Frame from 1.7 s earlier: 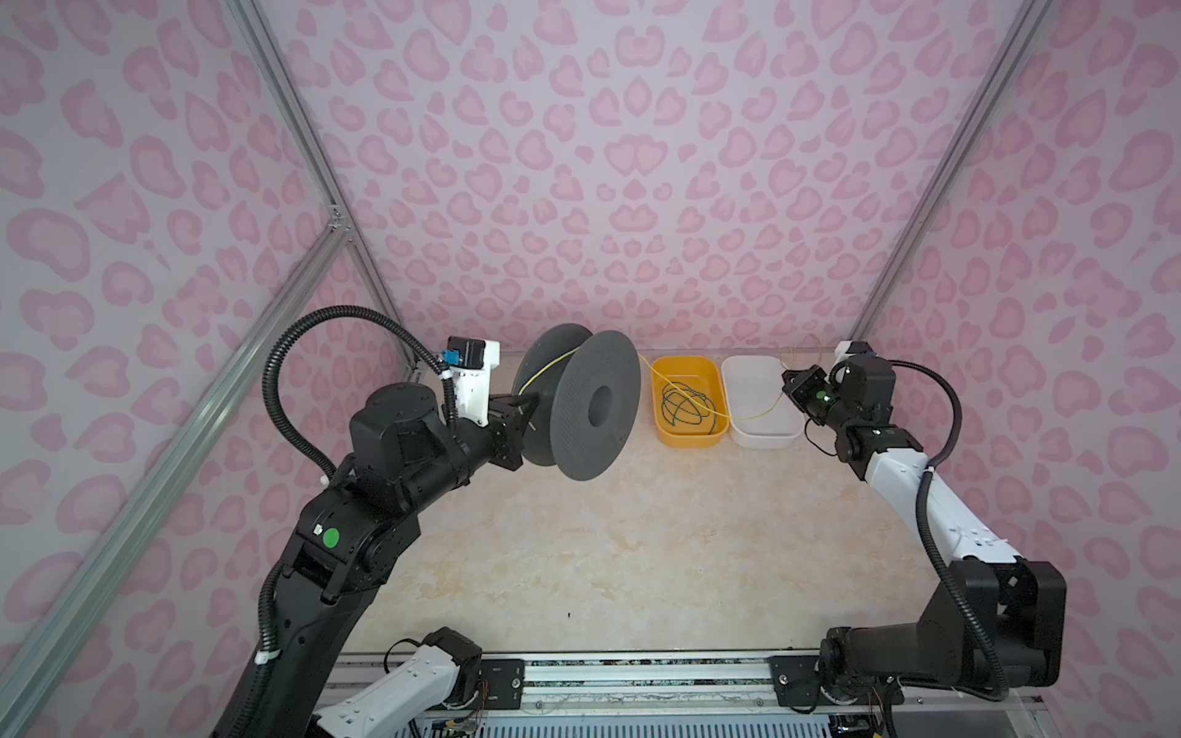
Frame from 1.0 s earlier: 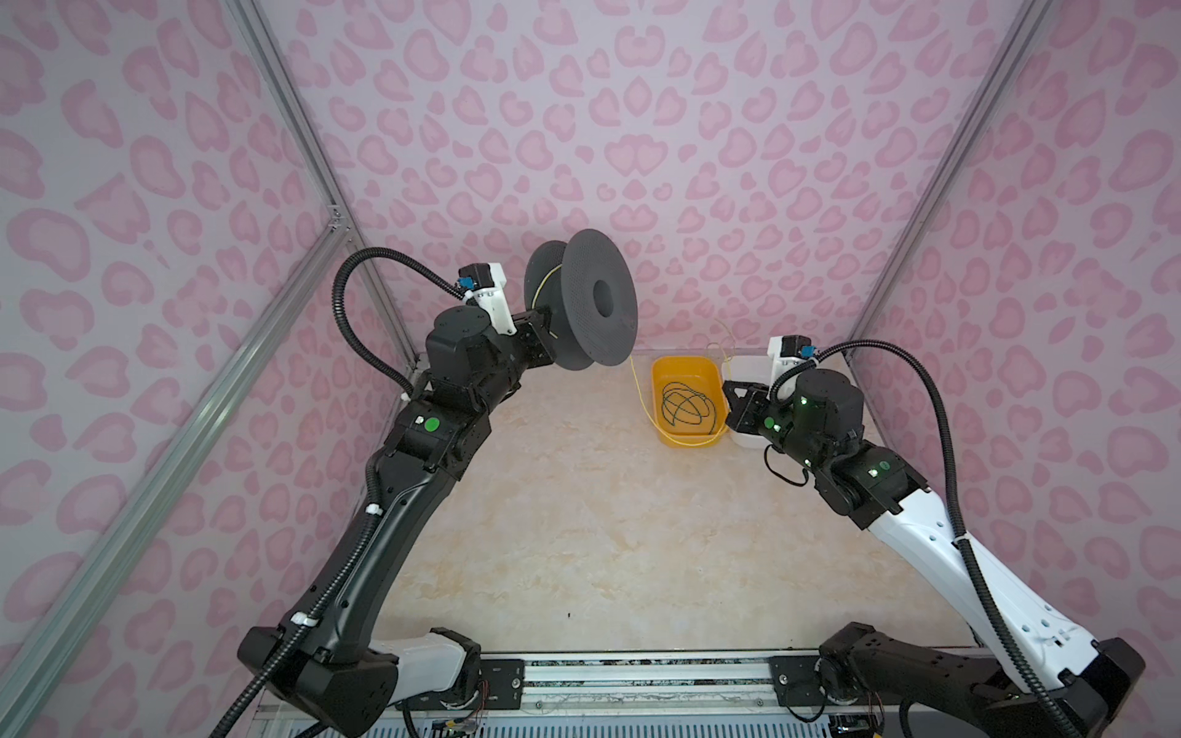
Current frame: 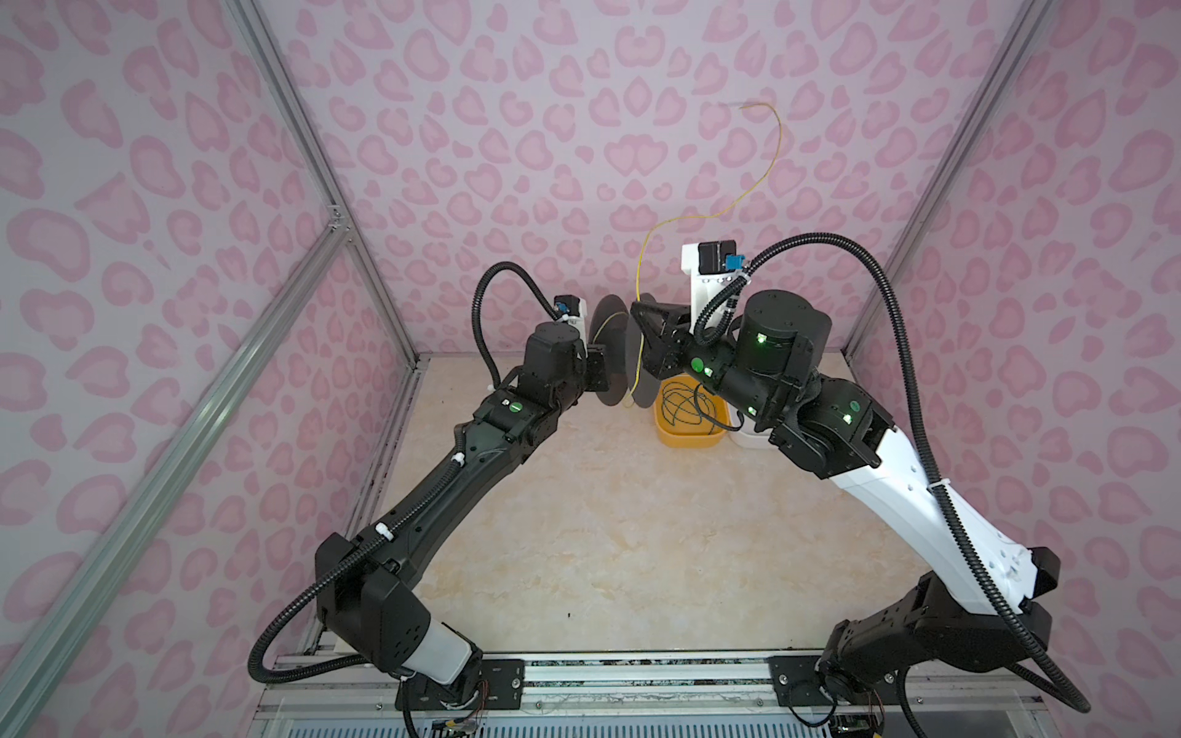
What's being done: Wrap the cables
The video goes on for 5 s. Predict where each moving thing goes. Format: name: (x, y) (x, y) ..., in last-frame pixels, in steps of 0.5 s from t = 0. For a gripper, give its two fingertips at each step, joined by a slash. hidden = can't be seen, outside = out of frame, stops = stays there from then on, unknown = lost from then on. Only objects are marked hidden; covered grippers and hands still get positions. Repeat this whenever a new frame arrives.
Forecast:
dark gray spool: (624, 349) (637, 402) (631, 430) (623, 452) (618, 454) (624, 450) (621, 459) (617, 468) (612, 476) stops
thin yellow cable: (655, 229) (666, 191) (680, 197) (692, 210) (700, 226) (716, 238) (733, 245) (748, 260) (765, 268) (778, 279) (781, 296)
robot's left gripper: (600, 347)/(602, 347) (610, 399)/(613, 400) (611, 429)/(613, 430) (591, 458)/(594, 459) (589, 472)/(592, 473) (595, 477)/(598, 478) (592, 485)/(595, 486) (586, 490)/(589, 491) stops
robot's right gripper: (632, 309)/(633, 309) (630, 265)/(632, 265) (649, 266)/(650, 266) (670, 265)/(671, 265) (683, 265)/(684, 265) (701, 259)/(702, 260) (725, 251)/(725, 251) (756, 232)/(757, 233) (786, 237)/(787, 238) (817, 235)/(817, 236) (834, 241)/(835, 241)

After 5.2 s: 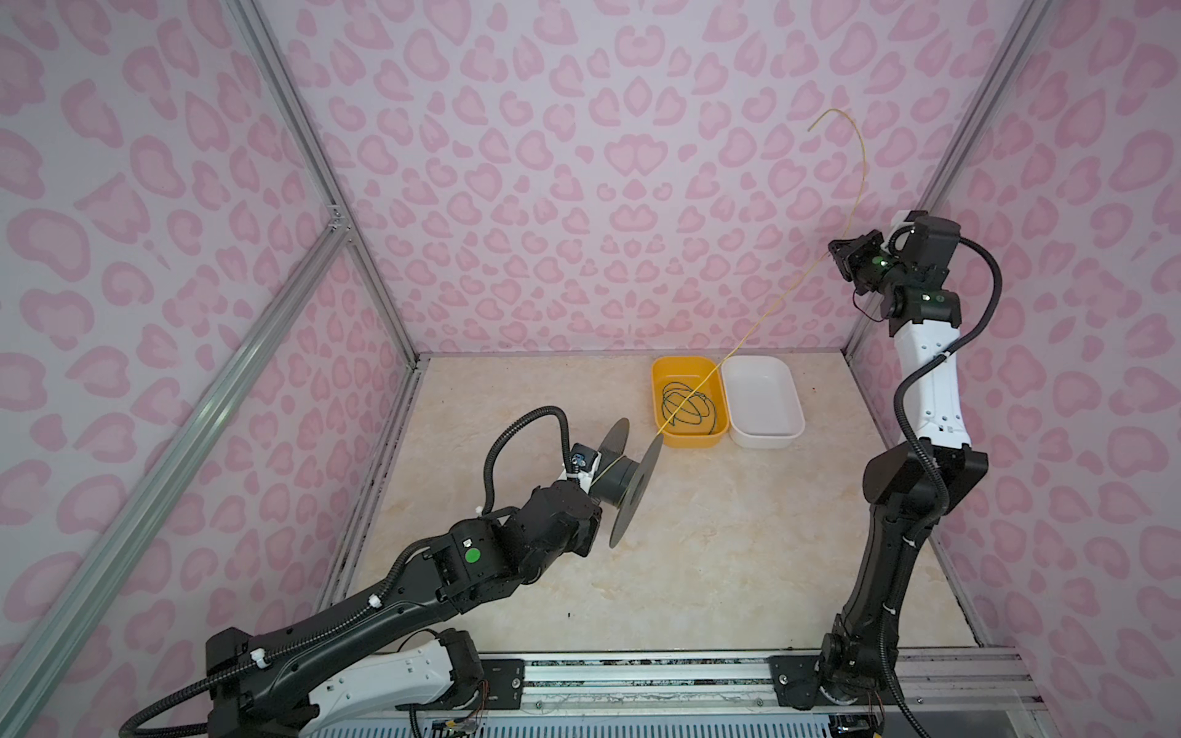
dark gray spool: (624, 480) (622, 467) (622, 404) (613, 333) (576, 248) (563, 256) (571, 288) (588, 332) (610, 388) (610, 438) (603, 465)
thin yellow cable: (781, 304) (771, 321) (740, 322) (708, 329) (674, 361) (640, 379) (650, 346) (662, 298) (672, 251) (662, 257) (648, 303)
robot's left gripper: (585, 494)/(588, 496) (579, 478)/(582, 479) (569, 418)/(573, 420) (573, 350)/(576, 351) (549, 277)/(552, 276) (550, 290)/(552, 289) (555, 315)/(558, 315) (567, 349)/(569, 348) (586, 400)/(589, 400) (583, 456)/(586, 457) (567, 486)/(571, 487)
robot's right gripper: (834, 243)/(834, 243) (827, 271)/(827, 271) (828, 311)/(828, 312) (815, 353)/(815, 354) (745, 381)/(745, 381) (690, 402)/(691, 402) (621, 408)/(622, 408) (619, 341)/(620, 341) (638, 277)/(639, 276) (653, 264)/(654, 264) (651, 268)/(651, 268)

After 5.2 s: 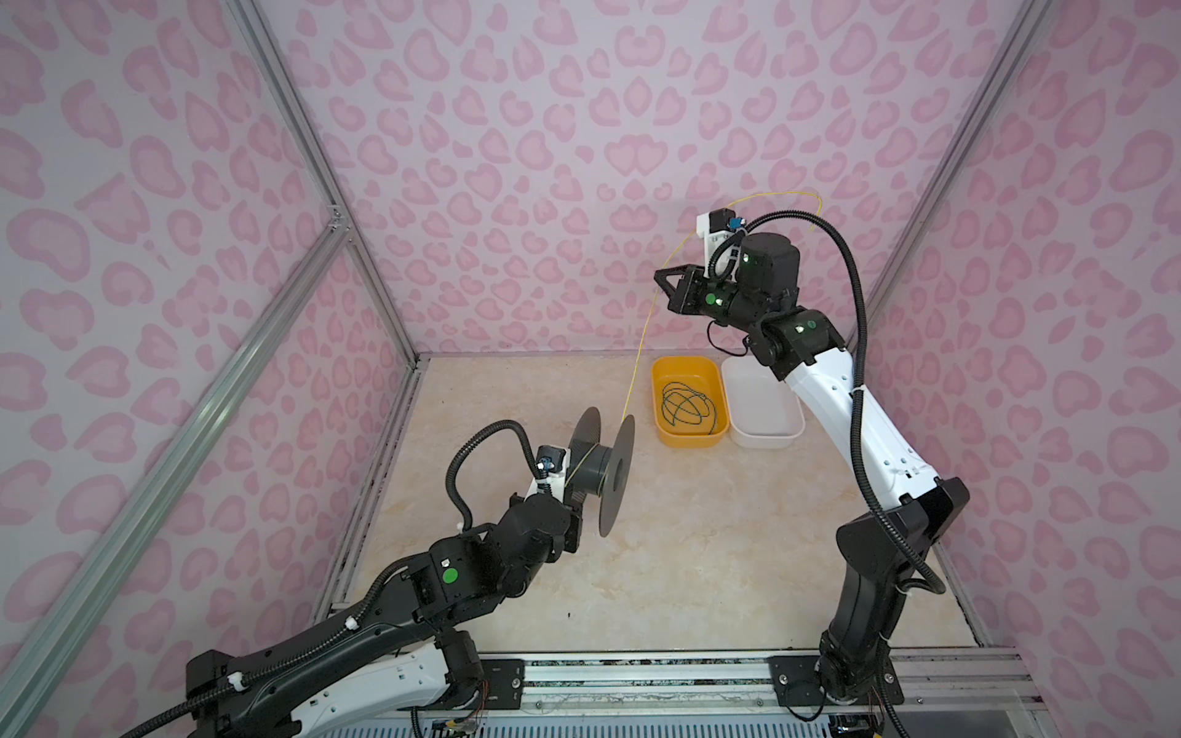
dark gray spool: (600, 470) (591, 473) (591, 476) (599, 477) (606, 480) (612, 482) (616, 474) (624, 421) (616, 321) (611, 293) (615, 314)
thin yellow cable: (644, 328) (632, 364) (633, 377) (647, 375) (659, 379) (666, 383) (668, 390) (666, 379) (641, 351) (624, 365) (630, 361)
robot's left gripper: (570, 487)/(573, 488) (555, 494)/(558, 495) (562, 496)/(565, 497) (569, 496)/(572, 497) (575, 498)/(578, 499) (579, 502)/(582, 503) (582, 497)/(585, 498) (592, 433)/(595, 435) (586, 331)/(589, 331) (589, 297)/(592, 297) (595, 320)/(598, 320)
robot's right gripper: (657, 274)/(658, 274) (656, 305)/(657, 305) (673, 284)/(673, 284) (702, 264)/(702, 265) (733, 254)/(734, 255) (765, 251)/(765, 252) (768, 261)/(768, 261) (755, 317)/(755, 318) (718, 384)/(719, 385) (676, 427)/(677, 427) (673, 406)/(674, 406)

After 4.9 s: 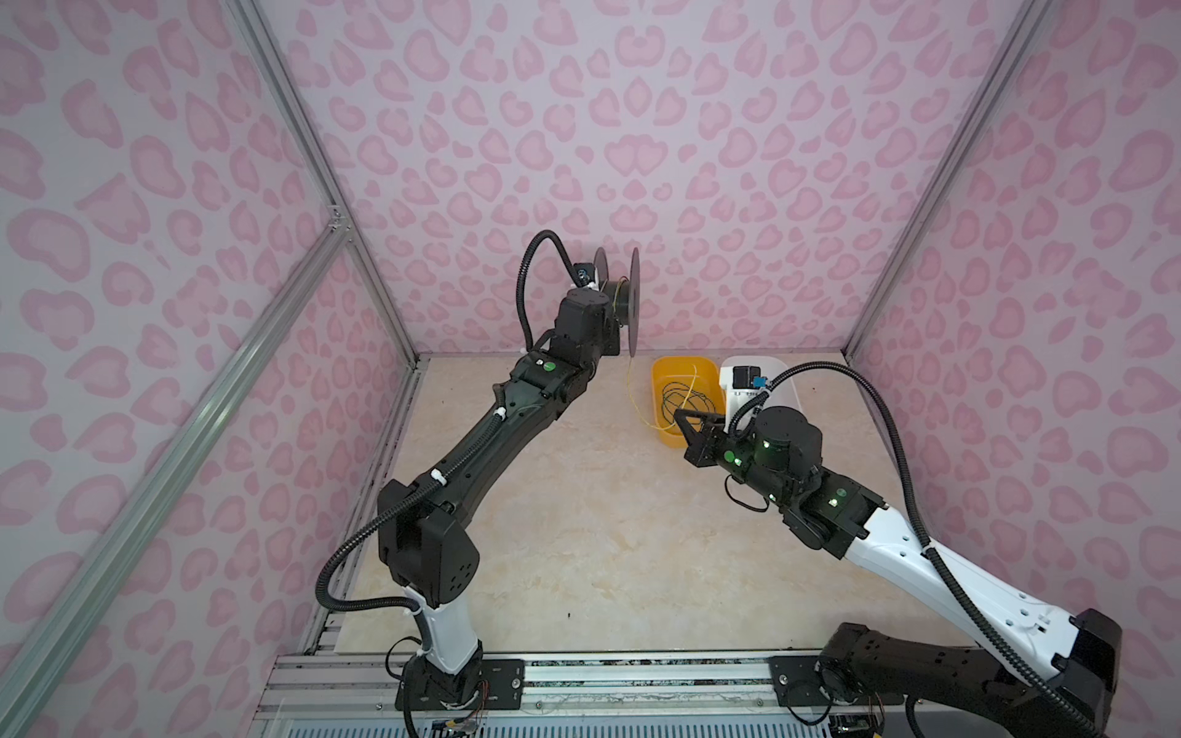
dark gray spool: (618, 301) (603, 367) (602, 443) (583, 458) (563, 451) (556, 453) (562, 454) (571, 454) (577, 455) (580, 458) (582, 427)
thin yellow cable: (633, 358) (618, 373) (611, 397) (594, 423) (571, 437) (562, 436) (568, 434) (576, 433) (582, 433) (584, 437) (586, 415)
robot's left gripper: (595, 312)/(597, 312) (581, 376)/(584, 376) (574, 453)/(577, 453) (558, 480)/(561, 481) (538, 470)/(541, 471) (524, 467)/(527, 467) (532, 470)/(536, 470) (541, 469)/(544, 469) (546, 467)/(549, 467) (547, 469)/(550, 470) (556, 452)/(559, 453)
robot's right gripper: (675, 414)/(675, 414) (643, 371)/(644, 371) (614, 324)/(615, 324) (606, 317)/(607, 317) (609, 324)/(610, 324) (625, 324)/(625, 324) (648, 315)/(648, 315) (657, 314)/(658, 314) (665, 309)/(666, 309) (674, 298)/(675, 298) (679, 329)/(679, 330)

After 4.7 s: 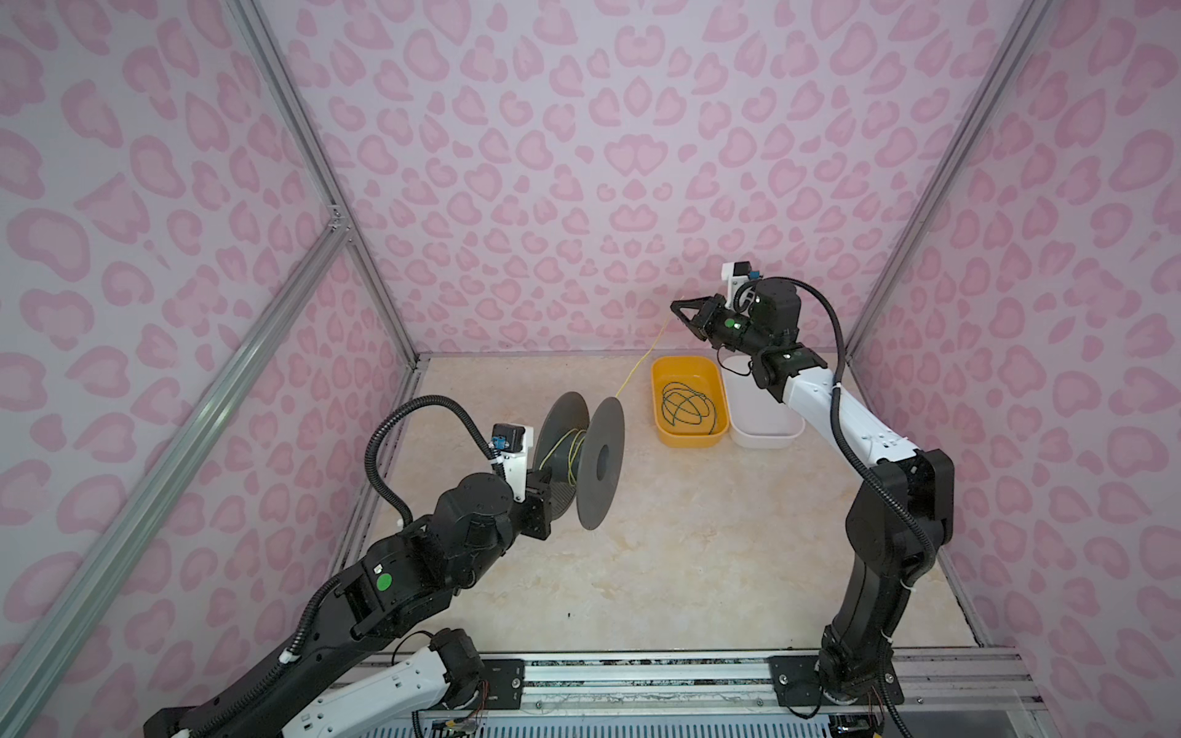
dark gray spool: (581, 459) (583, 405) (589, 359) (602, 343) (621, 365) (633, 390) (635, 419) (622, 483) (618, 485) (613, 485) (608, 484)
thin yellow cable: (585, 439) (586, 400) (592, 363) (605, 350) (624, 368) (635, 390) (635, 419) (624, 482) (620, 485) (612, 483) (604, 480)
robot's left gripper: (548, 470)/(551, 471) (562, 429)/(566, 430) (566, 359)/(569, 359) (574, 347)/(577, 346) (597, 362)/(600, 361) (610, 397)/(613, 397) (608, 426)/(611, 426) (594, 477)/(597, 479) (591, 482)/(594, 483) (578, 467)/(581, 468) (577, 472)/(580, 473)
robot's right gripper: (675, 304)/(675, 304) (679, 367)/(680, 368) (670, 420)/(670, 420) (662, 424)/(662, 424) (651, 402)/(652, 401) (647, 383)/(648, 383) (656, 369)/(657, 369) (673, 321)/(674, 321) (680, 337)/(681, 337) (684, 442)/(700, 439) (657, 492)/(673, 480)

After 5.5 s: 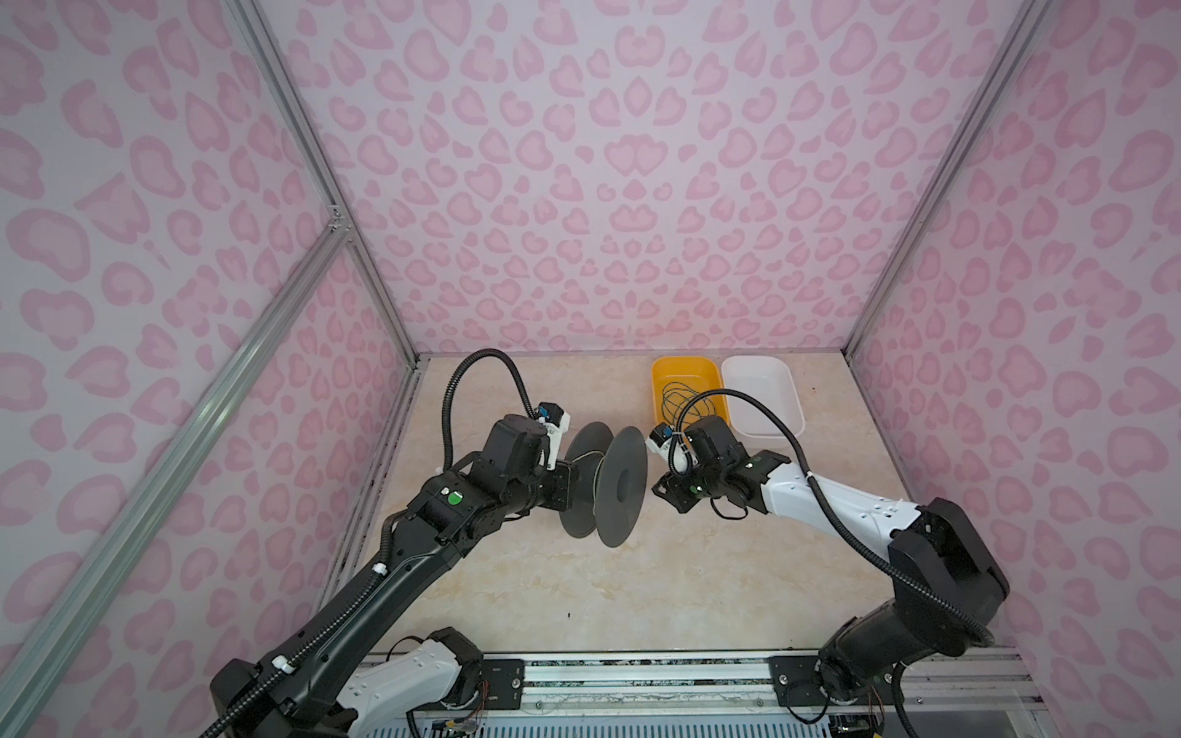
dark gray spool: (603, 483) (601, 462) (598, 442) (596, 421) (596, 406) (611, 428) (613, 452) (619, 450) (626, 449) stops
thin yellow cable: (596, 478) (594, 458) (591, 437) (589, 417) (594, 406) (611, 428) (613, 452) hidden hidden hidden hidden
robot's left gripper: (576, 473)/(579, 473) (577, 475)/(579, 476) (572, 456)/(575, 456) (565, 421)/(568, 420) (570, 404)/(573, 404) (586, 411)/(589, 411) (593, 431)/(596, 432) (599, 438)/(602, 439) (606, 441)/(609, 442) (617, 443)/(619, 445) (633, 447)/(635, 449)
robot's right gripper: (653, 492)/(661, 486) (654, 491)/(655, 490) (658, 503)/(659, 502) (636, 515)/(637, 515) (620, 524)/(621, 523) (617, 515)/(617, 514) (628, 491)/(629, 491) (635, 477)/(636, 477) (653, 462)/(654, 461) (669, 458)/(670, 458) (686, 458)/(686, 458)

